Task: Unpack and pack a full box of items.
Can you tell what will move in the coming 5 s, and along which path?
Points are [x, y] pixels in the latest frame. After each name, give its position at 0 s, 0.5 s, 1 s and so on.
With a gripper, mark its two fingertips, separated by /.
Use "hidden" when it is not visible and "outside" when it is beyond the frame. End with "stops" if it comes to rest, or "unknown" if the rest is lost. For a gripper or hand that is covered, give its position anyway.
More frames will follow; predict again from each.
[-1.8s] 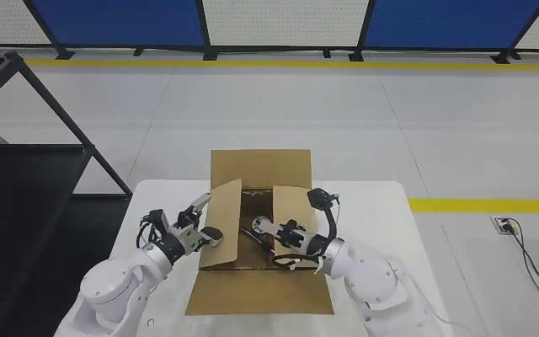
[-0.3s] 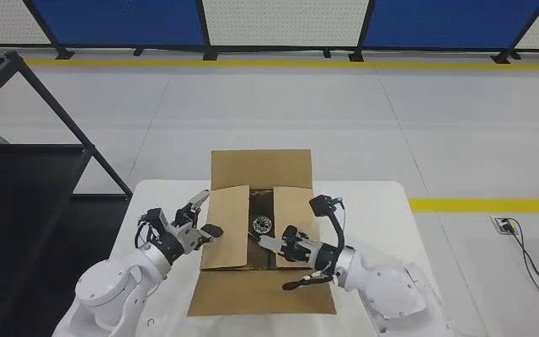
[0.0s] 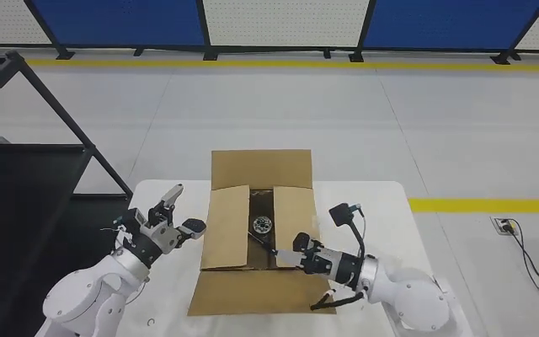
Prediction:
robot's left gripper: [202, 225]/[178, 184] [202, 217]/[176, 175] [194, 176]/[174, 133] [194, 175]/[167, 132] [188, 165]/[163, 123] [174, 161]/[191, 137] [171, 161]/[192, 140] [184, 157]/[208, 154] [197, 163]/[219, 162] [208, 167]/[229, 165] [211, 167]/[228, 165]
robot's right gripper: [276, 254]/[296, 241] [277, 270]/[294, 248] [340, 335]/[334, 284] [340, 328]/[337, 281] [344, 316]/[339, 276] [346, 311]/[340, 273] [343, 305]/[341, 271] [330, 328]/[337, 294] [338, 335]/[347, 304] outside/[331, 317] outside/[314, 312]

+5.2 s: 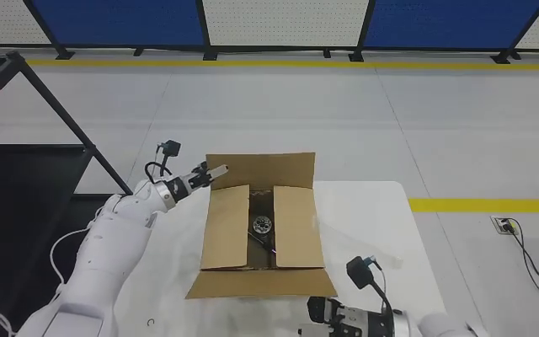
brown cardboard box: [262, 229] [262, 227] [265, 233] [269, 240] stops
robot's left gripper: [211, 168]/[227, 168] [210, 164]/[223, 171] [214, 170]/[222, 184] [220, 179]/[227, 199] [223, 187]/[226, 210] [225, 200]/[225, 225] [225, 209]/[228, 225] [222, 206]/[229, 216] [221, 221]/[215, 220] [223, 225]/[218, 214] [225, 228]/[223, 213]
robot's right gripper: [301, 335]/[310, 302] [291, 296]/[302, 276] [287, 260]/[302, 249] [273, 250]/[291, 245] [266, 247]/[287, 243] [275, 231]/[298, 235] [274, 230]/[297, 234] [273, 232]/[296, 235] [270, 235]/[294, 237] stops

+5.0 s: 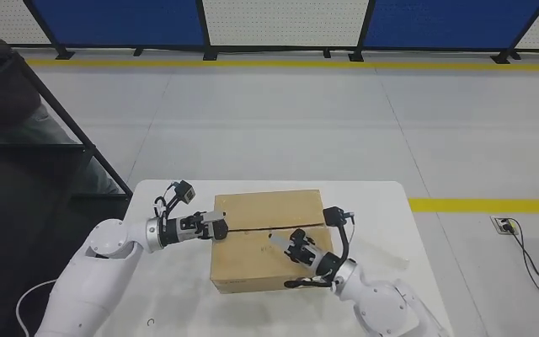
strip of clear tape: [367, 247] [367, 247] [367, 247] [367, 247] [367, 247] [368, 243] [370, 233] [372, 224] [369, 215] [356, 208] [336, 201]
robot's right gripper: [269, 236]/[293, 236] [280, 232]/[300, 231] [342, 219]/[350, 232] [357, 228]/[366, 246] [359, 240]/[360, 263] [376, 226]/[367, 244] [387, 210]/[373, 228] [390, 196]/[380, 216] [376, 183]/[377, 207] [348, 170]/[361, 196] [308, 171]/[336, 193]

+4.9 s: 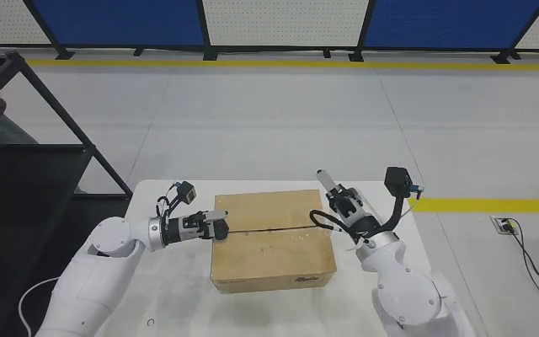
strip of clear tape: [342, 203] [328, 198] [316, 195] [296, 197] [281, 201] [270, 202] [273, 202] [280, 205] [281, 204] [282, 211] [281, 215]
robot's right gripper: [318, 171]/[343, 194] [293, 173]/[326, 192] [285, 173]/[318, 191] [255, 175]/[294, 193] [236, 185]/[279, 198] [226, 183]/[271, 196] [229, 184]/[272, 198] [245, 181]/[283, 202] [249, 197]/[287, 194] [247, 214]/[285, 206] [260, 242]/[286, 210]

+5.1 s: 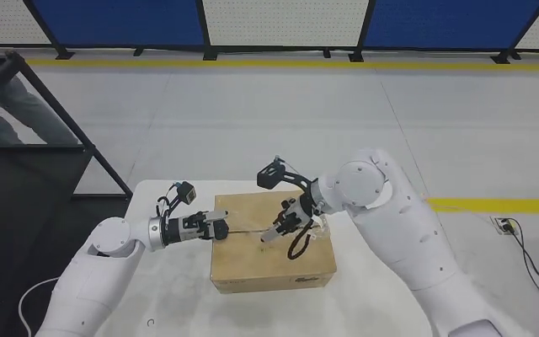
strip of clear tape: [281, 216] [277, 220] [274, 222] [271, 221] [269, 210] [271, 205] [268, 208] [266, 211] [265, 213] [267, 212] [270, 209]
robot's left gripper: [226, 229]/[225, 211] [226, 229]/[225, 211] [226, 229]/[225, 211] [226, 229]/[225, 211] [226, 229]/[225, 211] [226, 229]/[225, 211] [227, 231]/[226, 214] [226, 229]/[221, 211] [222, 227]/[215, 210] stops
robot's right gripper: [262, 241]/[288, 209] [256, 247]/[282, 215] [261, 243]/[275, 228] [267, 234]/[268, 233] [267, 209]/[268, 209] [276, 207]/[276, 207] [268, 209]/[268, 209] [265, 213]/[265, 213] [262, 215]/[262, 215] [260, 215]/[260, 215] [264, 207]/[264, 207]

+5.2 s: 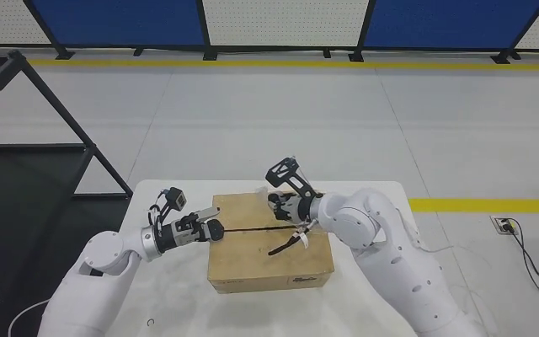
strip of clear tape: [271, 208] [279, 207] [280, 208] [273, 213] [268, 218] [263, 222] stops
robot's left gripper: [221, 230]/[217, 208] [222, 229]/[218, 207] [223, 228]/[218, 206] [225, 225]/[221, 203] [225, 226]/[221, 204] [224, 225]/[219, 203] [223, 225]/[219, 203] [224, 224]/[219, 202] [221, 217]/[215, 197] [214, 206]/[206, 186] [222, 212]/[219, 190]
robot's right gripper: [267, 204]/[267, 203] [276, 196]/[276, 196] [274, 197]/[274, 196] [263, 205]/[264, 204] [258, 214]/[259, 214] [244, 232]/[263, 206] [243, 238]/[271, 199] [254, 234]/[275, 209] [256, 223]/[276, 210] [257, 216]/[277, 214] [249, 212]/[274, 217]

